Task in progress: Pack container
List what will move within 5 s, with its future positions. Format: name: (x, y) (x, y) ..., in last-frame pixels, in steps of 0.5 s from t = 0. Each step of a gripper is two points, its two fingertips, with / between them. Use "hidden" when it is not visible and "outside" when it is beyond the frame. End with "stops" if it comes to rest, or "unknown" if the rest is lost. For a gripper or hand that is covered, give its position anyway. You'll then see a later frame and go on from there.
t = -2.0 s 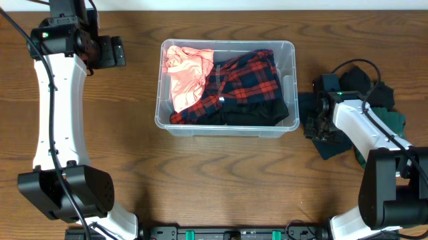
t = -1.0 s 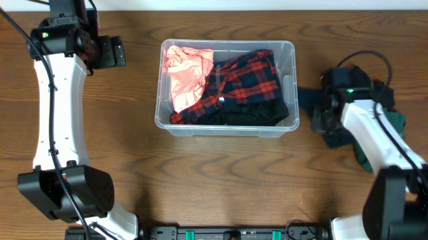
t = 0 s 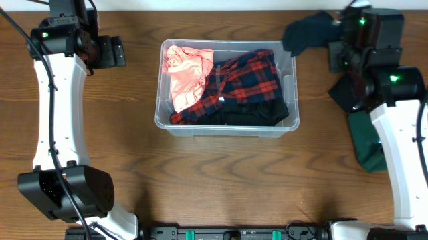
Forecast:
navy folded garment: (313, 33) (244, 50) (243, 58) (242, 65) stops
robot's right gripper: (344, 41)/(344, 41) (274, 31)/(274, 31) (250, 44)/(250, 44) (249, 51)/(267, 43) (262, 36)/(262, 36) (247, 67)/(247, 67) (241, 57)/(258, 51) (326, 72)/(372, 70) (376, 122)/(410, 148) (365, 140)/(393, 165) (368, 144)/(393, 170)

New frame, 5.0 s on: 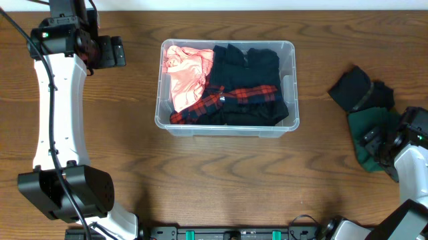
green folded garment: (377, 139) (377, 139) (376, 139) (366, 140) (356, 141) (313, 107) (261, 63) (208, 78) (192, 96) (191, 99) (192, 101)
robot's right gripper: (368, 144)/(393, 170) (377, 143)/(399, 169) (380, 141)/(400, 164) (384, 144)/(386, 146) (370, 149)/(371, 150) (363, 83)/(365, 83) (279, 53)/(281, 53) (207, 81)/(208, 81) (199, 91)/(200, 91) (187, 95)/(208, 89) (198, 68)/(199, 68)

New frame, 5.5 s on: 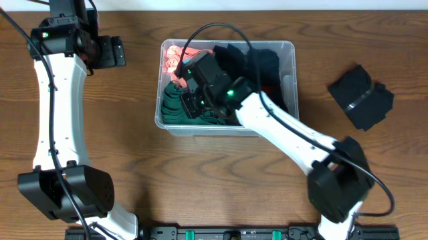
black taped garment: (361, 97) (361, 97) (361, 97) (361, 97) (361, 97) (361, 97) (361, 97) (361, 97) (356, 95) (336, 68) (300, 70)
robot's right gripper: (185, 99)/(185, 99) (183, 104)/(183, 104) (184, 69)/(208, 59) (289, 54)/(325, 60) (363, 91)/(390, 114) (368, 101)/(389, 121) (366, 104)/(384, 119) (364, 106)/(379, 117) (367, 106)/(367, 106) (372, 68)/(372, 68) (290, 76)/(291, 76)

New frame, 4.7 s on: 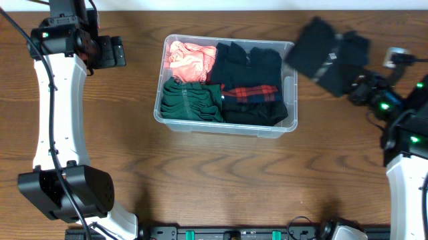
black taped garment: (328, 57) (282, 79) (255, 94) stops
robot's right gripper: (342, 67)/(343, 67) (271, 85)/(271, 85) (269, 91)/(269, 91) (267, 80)/(289, 75) (259, 65)/(259, 65) (236, 82)/(236, 82) (247, 63)/(274, 55) (317, 41)/(353, 41) (312, 75)/(346, 77) (320, 90)/(361, 85) (312, 130)/(349, 126)

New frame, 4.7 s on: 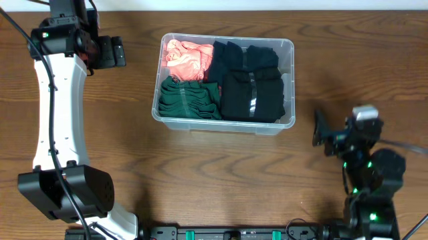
robot's left gripper: (81, 55)/(118, 52) (81, 55)/(118, 52) (81, 55)/(118, 52) (81, 55)/(118, 52) (82, 57)/(119, 54) (89, 31)/(130, 30) (100, 68)/(141, 70) (109, 109)/(148, 112) (114, 125)/(152, 128) (116, 132)/(152, 133) (114, 133)/(150, 133)
robot's right gripper: (317, 114)/(356, 110) (310, 133)/(347, 129) stops

